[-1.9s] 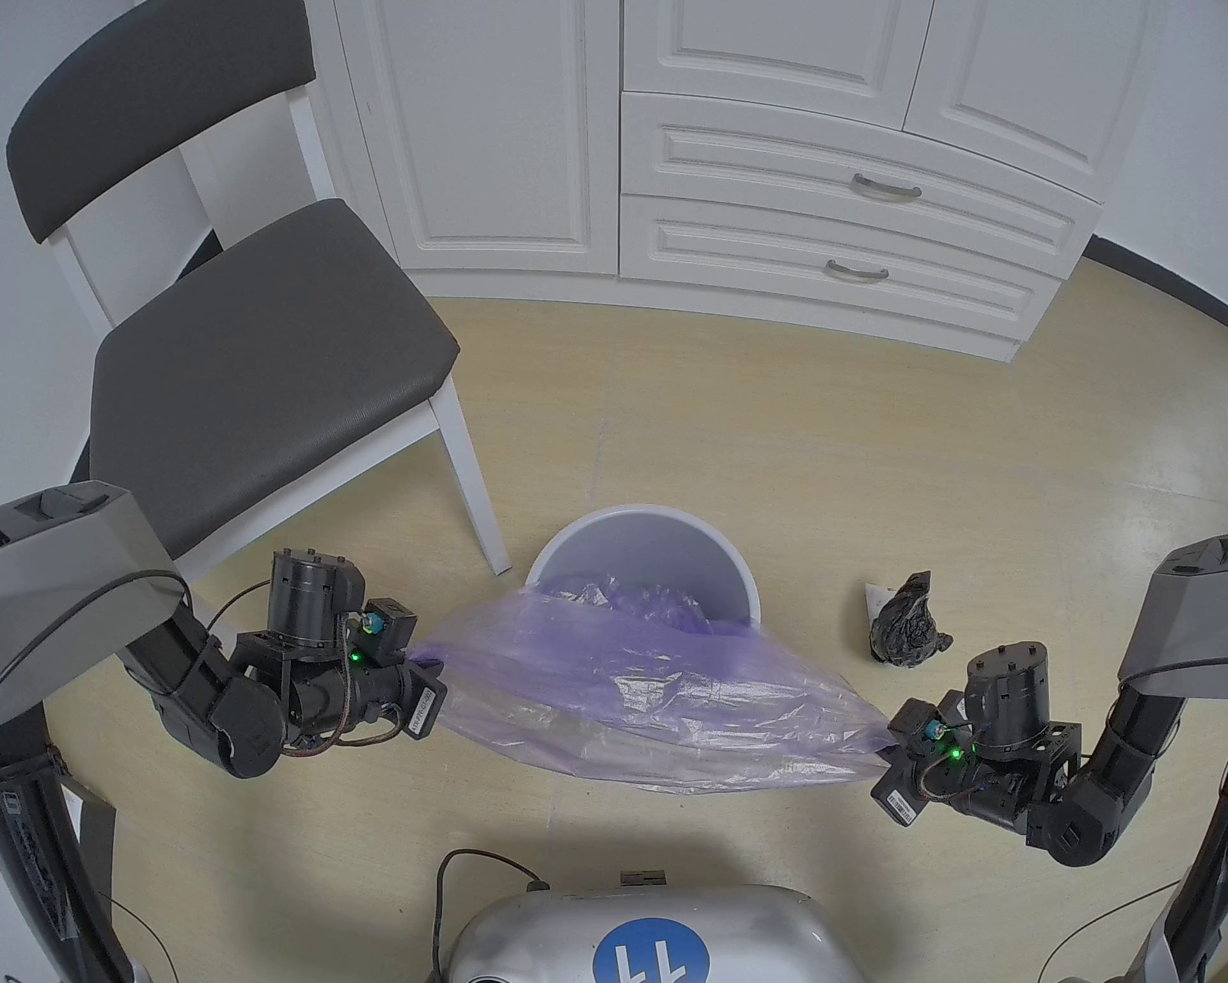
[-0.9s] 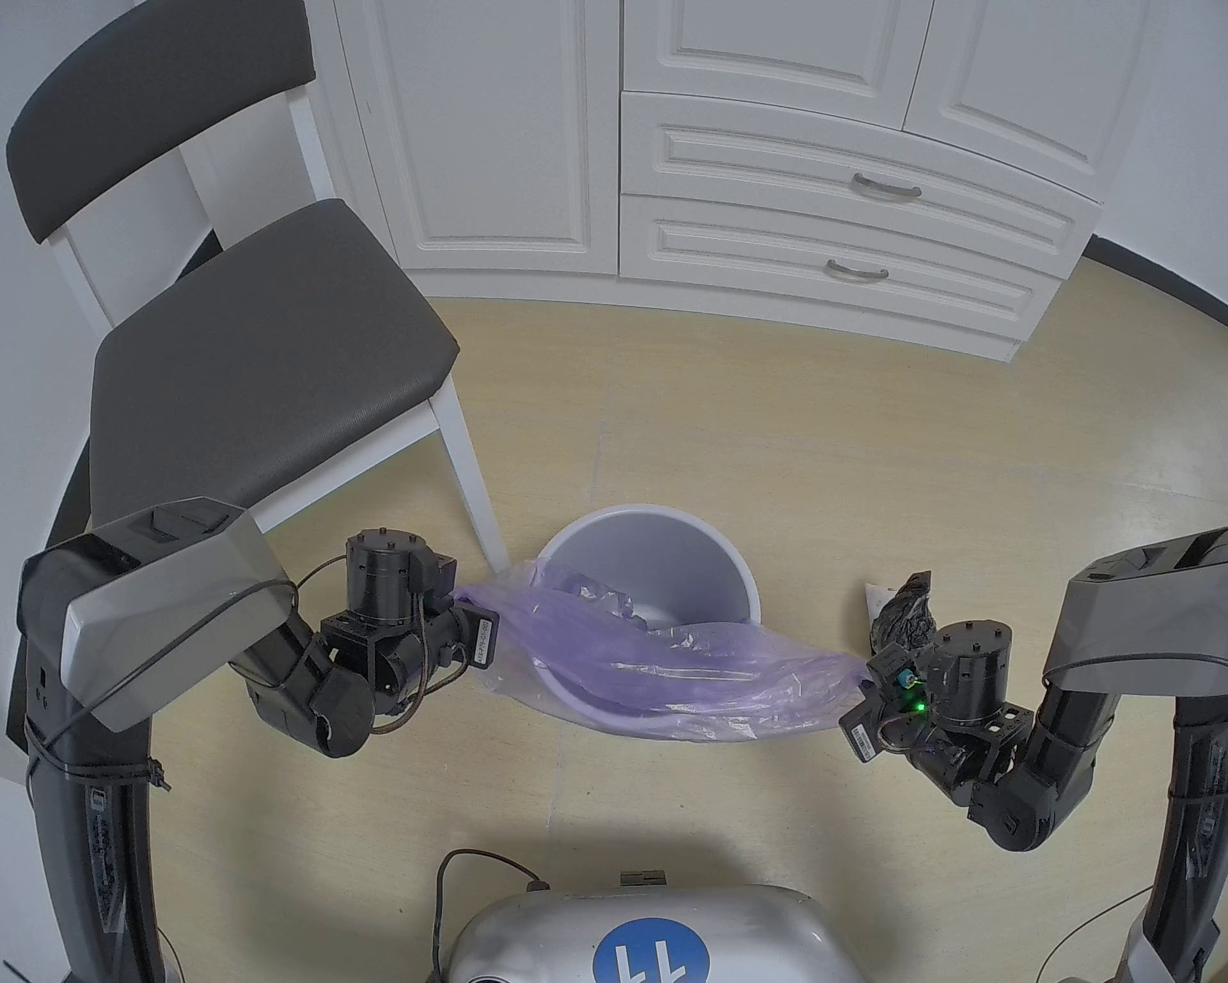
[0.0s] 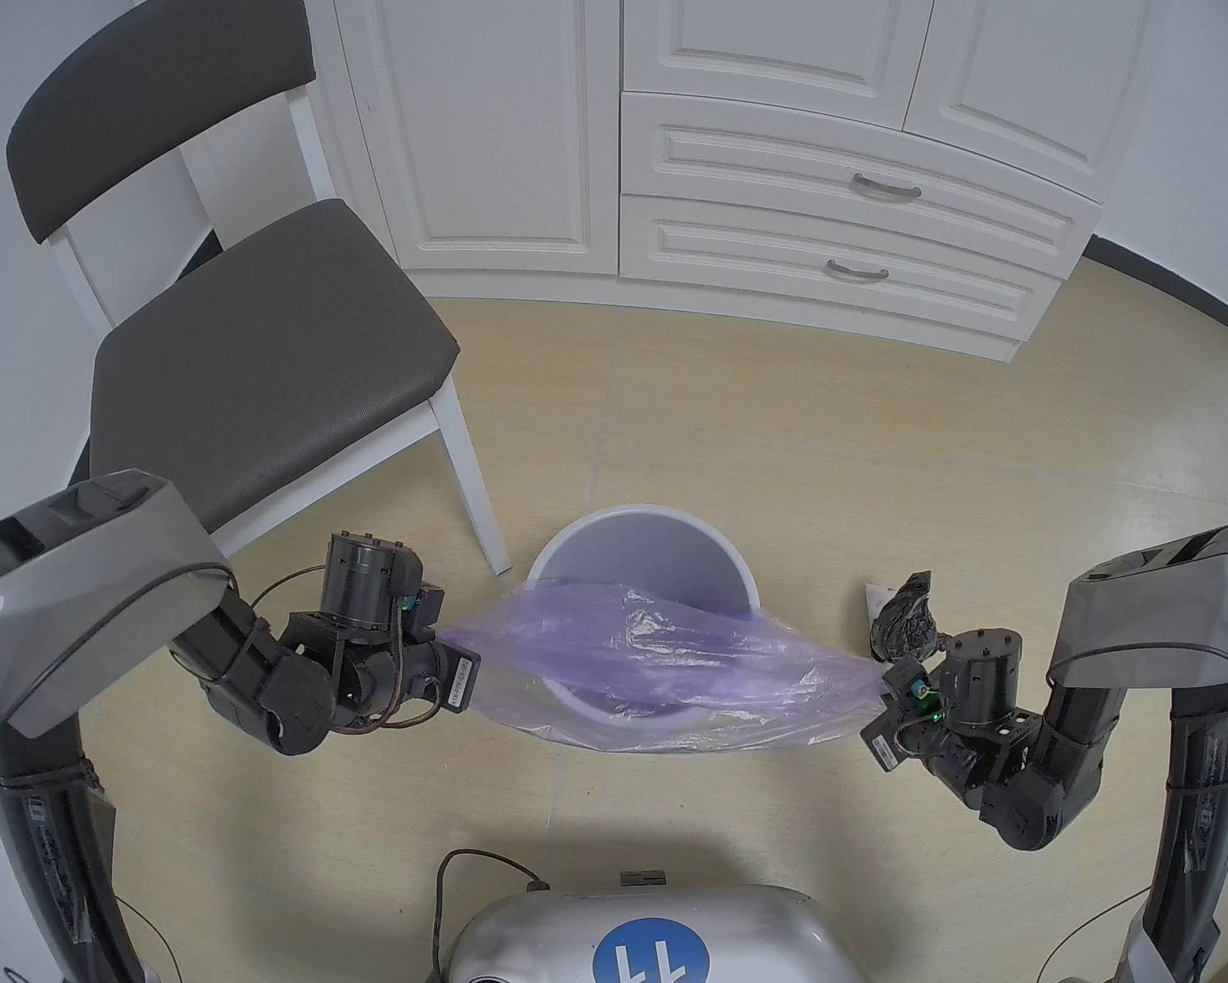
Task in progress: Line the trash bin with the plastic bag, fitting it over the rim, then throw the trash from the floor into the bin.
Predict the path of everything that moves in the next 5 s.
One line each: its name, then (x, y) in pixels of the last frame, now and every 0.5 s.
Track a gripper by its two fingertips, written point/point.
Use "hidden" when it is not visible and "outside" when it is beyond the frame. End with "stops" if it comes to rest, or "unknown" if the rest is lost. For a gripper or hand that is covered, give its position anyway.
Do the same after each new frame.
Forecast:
robot's left gripper: (451, 647)/(456, 649) (463, 638)/(468, 639) (471, 628)/(476, 630) (472, 619)/(477, 620) (468, 610)/(472, 611) (467, 613)/(472, 614) (471, 614)/(475, 615) (464, 625)/(469, 627) (456, 628)/(461, 629) (457, 623)/(461, 624) (460, 613)/(464, 614)
robot's right gripper: (883, 683)/(887, 680) (874, 702)/(878, 699) (862, 707)/(888, 685) (818, 728)/(880, 658) (882, 702)/(939, 647) (873, 720)/(920, 659) (819, 791)/(861, 700) (858, 755)/(888, 689) (910, 756)/(910, 712) (904, 694)/(927, 649) (851, 595)/(904, 537)

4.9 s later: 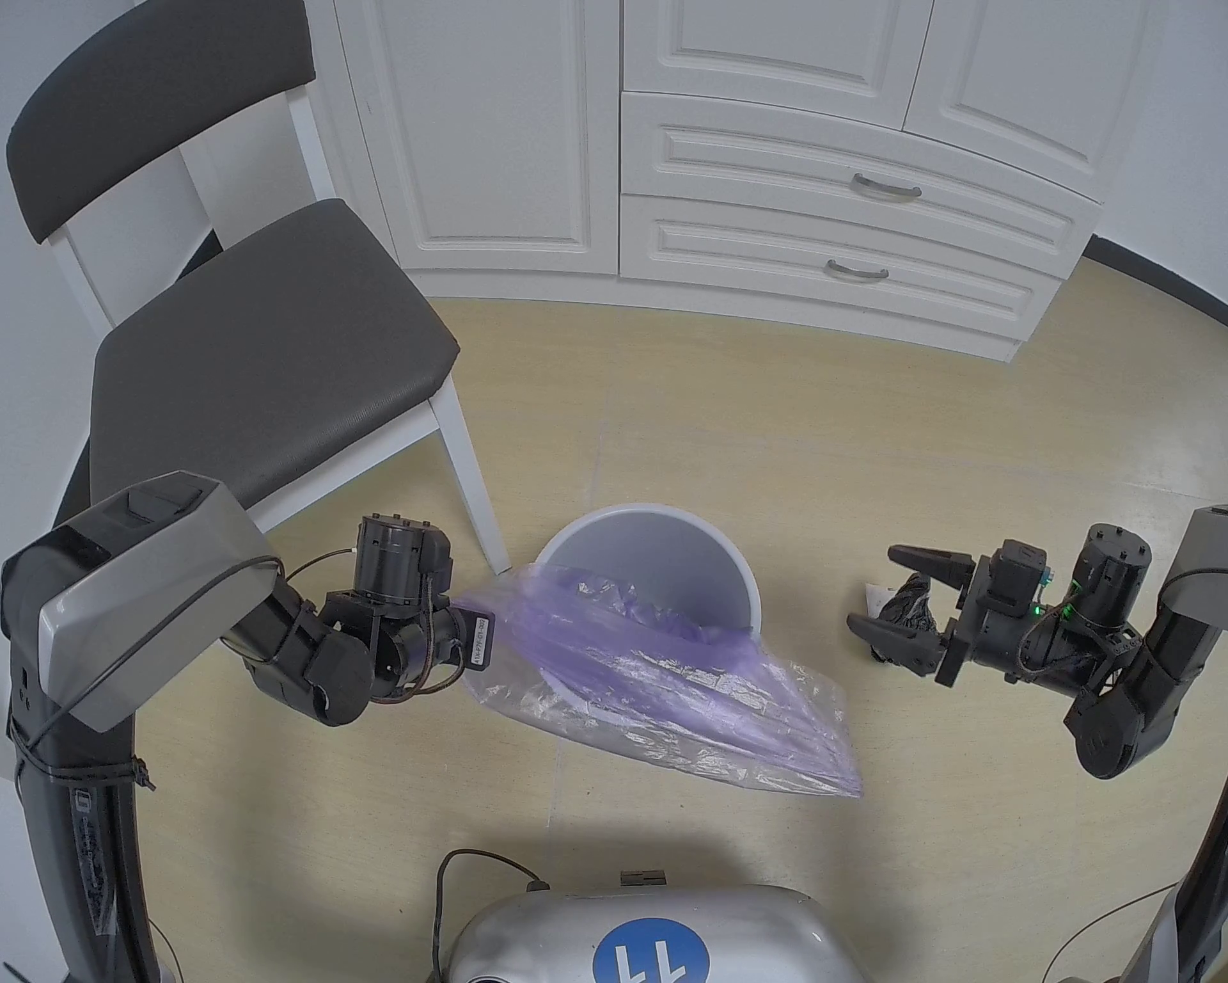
purple plastic bag: (660, 685) (654, 682) (645, 668) (643, 666) (641, 665) (631, 656) (633, 637) (643, 614) (645, 604) (643, 599) (640, 593)
robot's left gripper: (459, 615)/(464, 616) (464, 605)/(469, 606) (469, 593)/(474, 594) (429, 586)/(515, 600) (425, 583)/(511, 598) (422, 580)/(507, 594) (420, 569)/(506, 581) (420, 570)/(506, 583) (419, 569)/(505, 581) stops
robot's right gripper: (854, 622)/(893, 557) (786, 602)/(875, 526) (667, 747)/(737, 636) (627, 749)/(686, 651) (627, 724)/(686, 637) (661, 656)/(665, 650) (685, 567)/(689, 563) (709, 501)/(713, 498) (698, 447)/(703, 444) (712, 453)/(719, 449) (640, 458)/(726, 420)

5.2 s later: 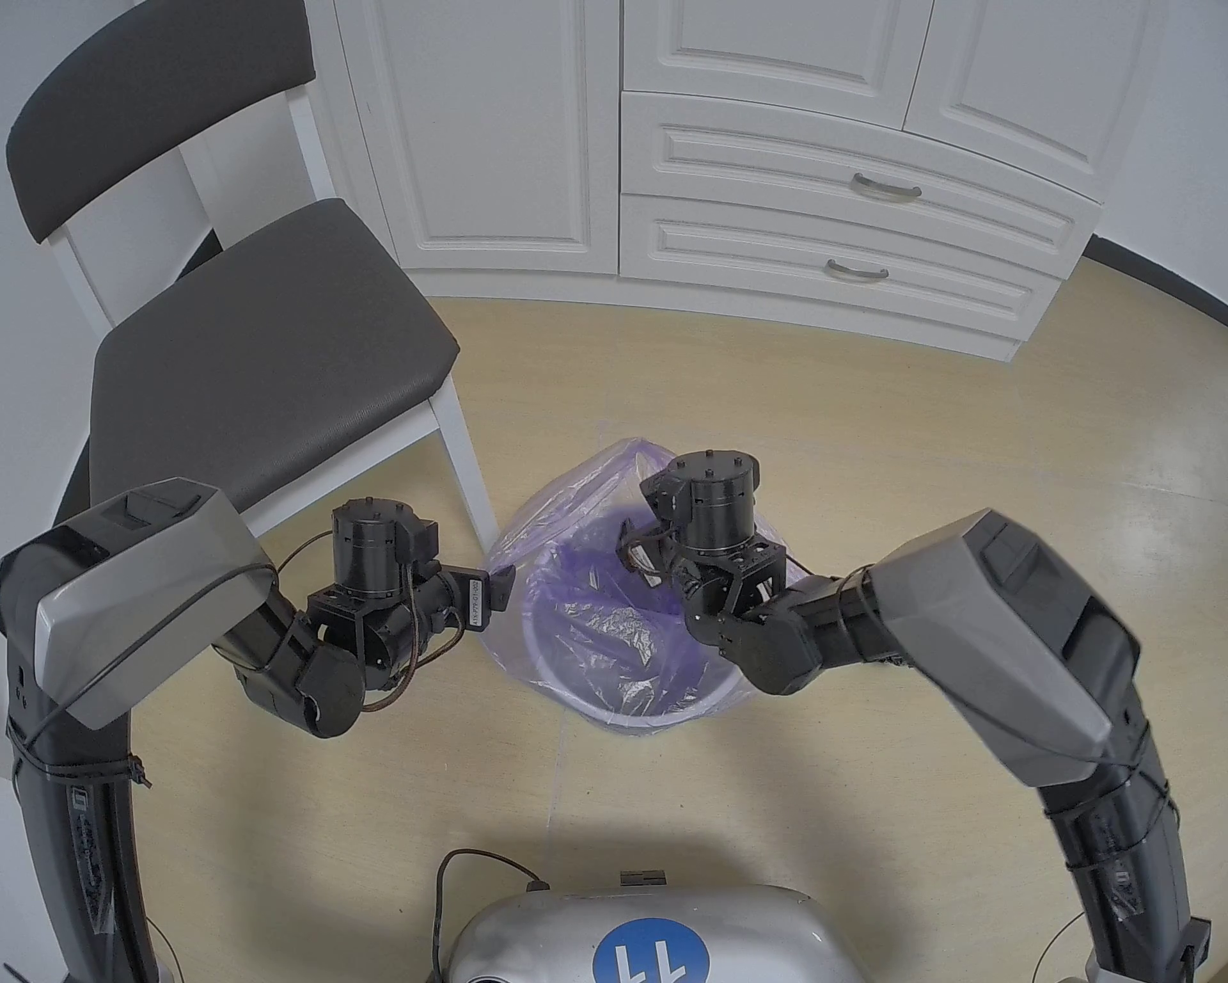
purple plastic bag: (639, 591) (638, 590) (639, 588) (643, 587) (644, 587) (644, 594) (644, 605) (643, 627) stops
robot's left gripper: (419, 559)/(507, 571) (429, 554)/(517, 566) (454, 550)/(542, 551) (457, 531)/(542, 521) (452, 527)/(536, 513) (441, 519)/(521, 503) (442, 539)/(521, 524) (434, 596)/(513, 590) (418, 578)/(502, 575) (404, 597)/(490, 608) (423, 623)/(507, 636)
robot's right gripper: (632, 521)/(715, 475) (684, 558)/(785, 538) (733, 546)/(822, 566) (758, 542)/(838, 566) (759, 503)/(833, 535) (753, 494)/(823, 529) (752, 510)/(820, 545) (755, 530)/(823, 562) (768, 532)/(844, 555) (774, 635)/(857, 623) (762, 671)/(842, 657)

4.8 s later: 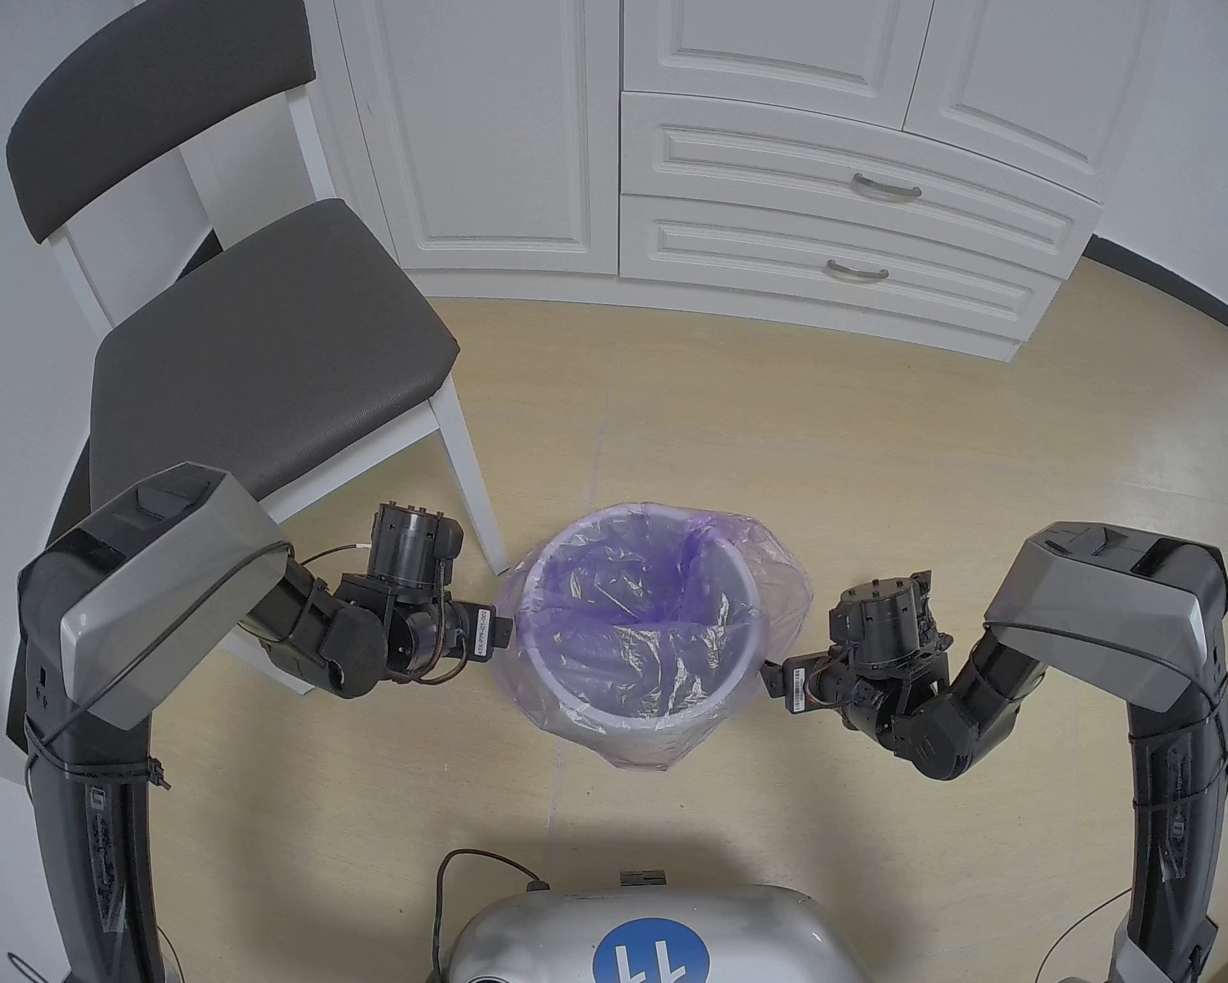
robot's left gripper: (418, 612)/(503, 624) (427, 634)/(509, 648) (425, 644)/(504, 656) (419, 631)/(501, 643) (407, 591)/(494, 602) (379, 542)/(471, 551) (358, 512)/(452, 518) (356, 502)/(450, 506) stops
robot's right gripper: (768, 662)/(850, 647) (758, 677)/(835, 667) (764, 688)/(840, 679) (778, 677)/(856, 664) (776, 618)/(862, 590) (659, 517)/(759, 483) (600, 620)/(695, 583) (591, 641)/(685, 612) (610, 698)/(712, 663) (555, 655)/(661, 632) (597, 693)/(698, 668)

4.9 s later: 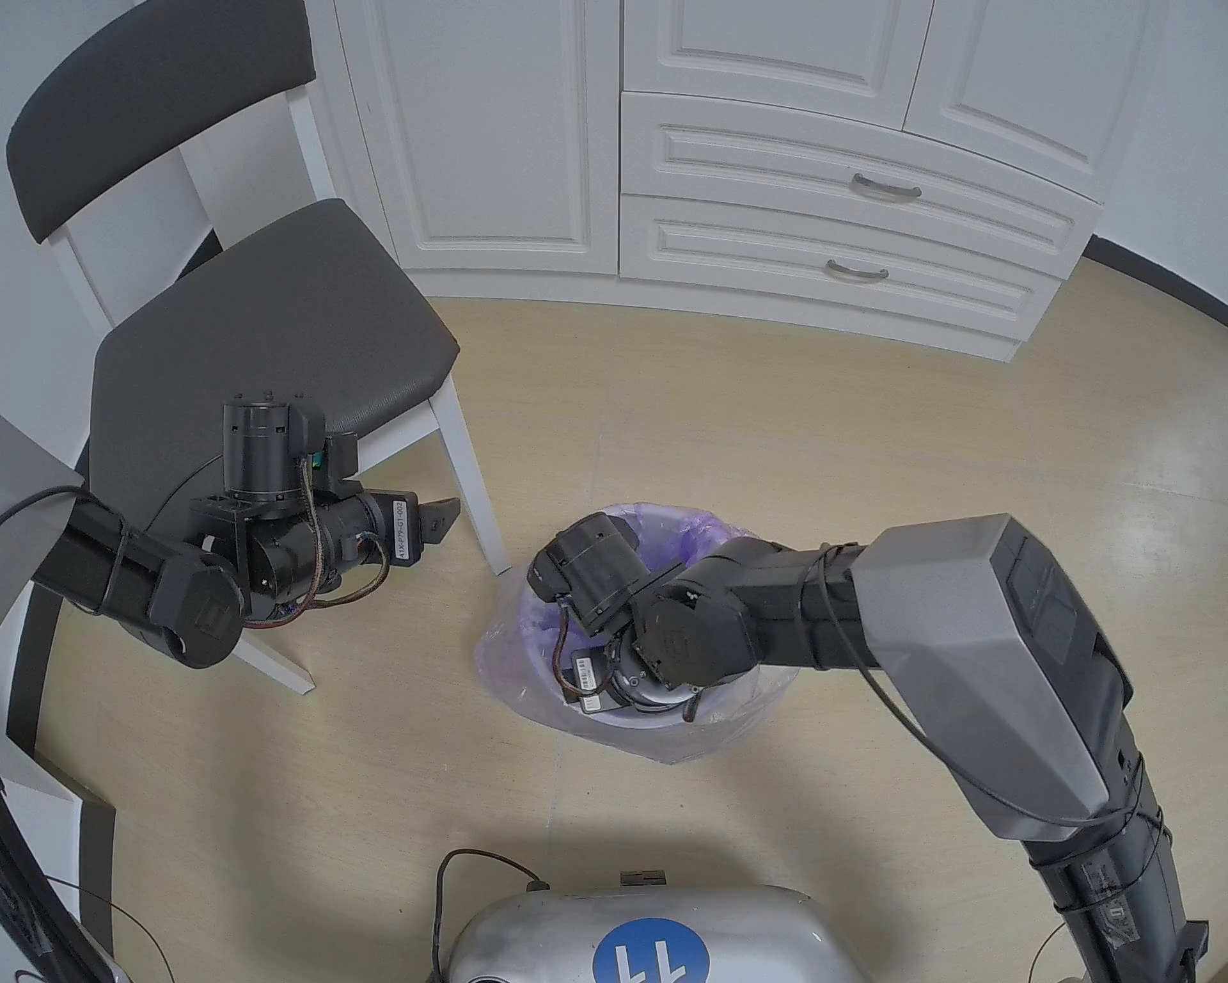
robot's right gripper: (583, 682)/(684, 661) (583, 732)/(688, 701) (552, 658)/(658, 641) (556, 595)/(651, 597) (606, 580)/(698, 586) (580, 668)/(675, 660) (572, 677)/(670, 668) (598, 627)/(701, 622) (710, 577)/(808, 591) (782, 591)/(866, 613) (775, 631)/(850, 653)

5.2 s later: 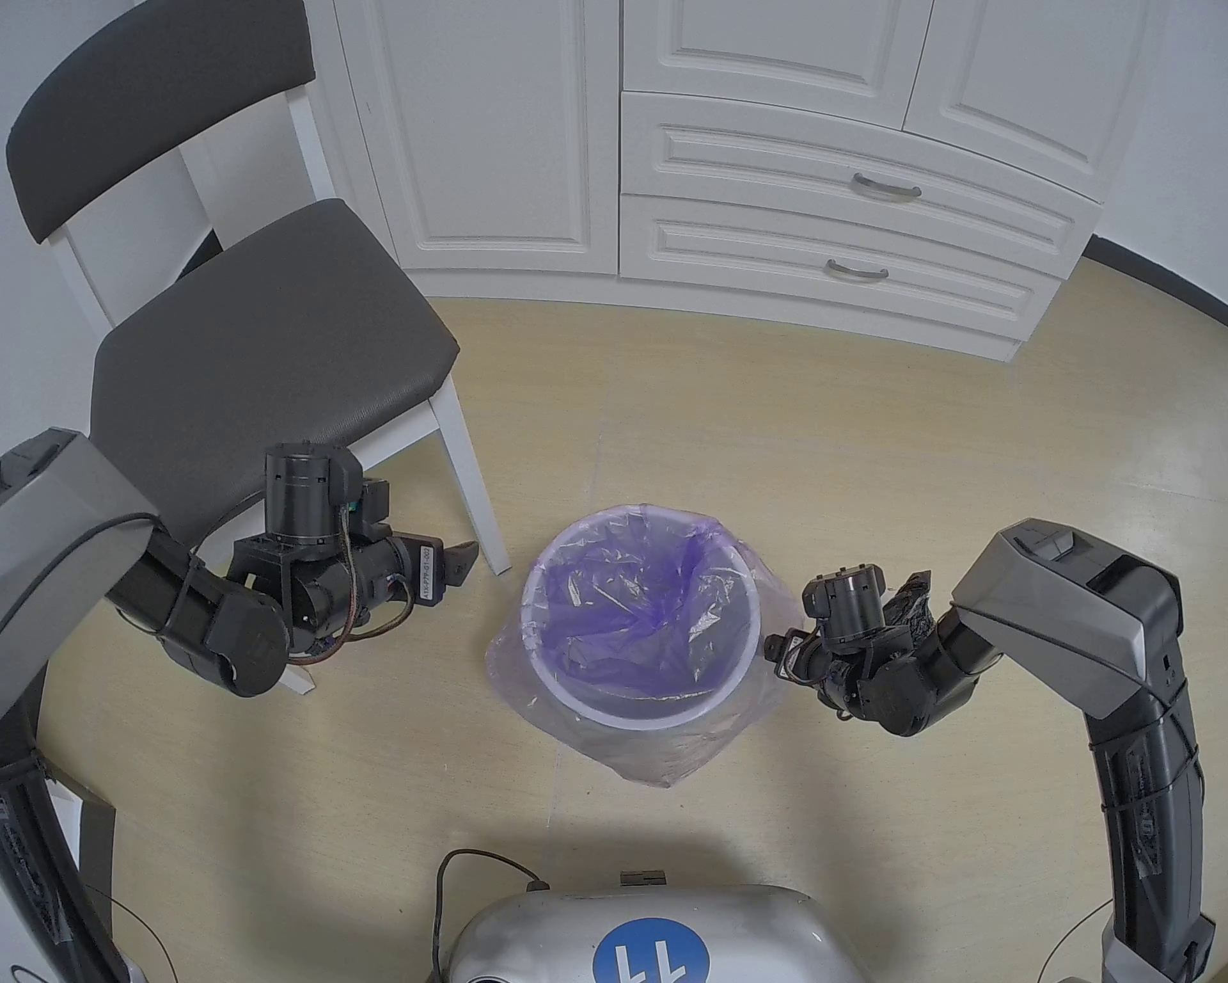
robot's left gripper: (379, 535)/(470, 549) (405, 586)/(490, 604) (441, 633)/(520, 650) (453, 650)/(527, 667) (444, 638)/(517, 654) (439, 636)/(516, 649) (406, 635)/(490, 653) (354, 657)/(451, 685) (276, 645)/(387, 689) (207, 598)/(321, 657) (171, 541)/(287, 582)
robot's right gripper: (773, 643)/(846, 664) (769, 658)/(840, 679) (768, 657)/(839, 677) (770, 661)/(840, 680) (776, 656)/(846, 676) (785, 653)/(859, 671) (818, 643)/(903, 632) (910, 643)/(999, 583) (1043, 679)/(1123, 595) (1185, 511)/outside (1130, 421)/(1206, 451)

